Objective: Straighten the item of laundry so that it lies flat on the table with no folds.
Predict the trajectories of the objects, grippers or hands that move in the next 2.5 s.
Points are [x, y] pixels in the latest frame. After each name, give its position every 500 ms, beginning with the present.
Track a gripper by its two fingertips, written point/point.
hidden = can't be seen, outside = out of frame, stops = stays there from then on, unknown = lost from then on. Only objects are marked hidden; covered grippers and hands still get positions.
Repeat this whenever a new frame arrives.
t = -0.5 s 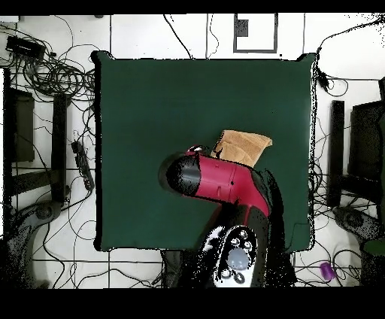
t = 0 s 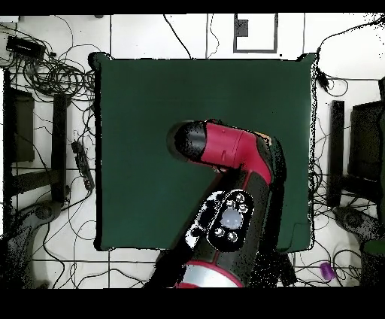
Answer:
tan cloth: [235, 149] [233, 147] [231, 145] stops
gripper: [223, 141]/[223, 141] [231, 125]/[231, 125] [220, 127]/[220, 127] [219, 131]/[219, 131] [225, 132]/[225, 132] [248, 124]/[248, 124]

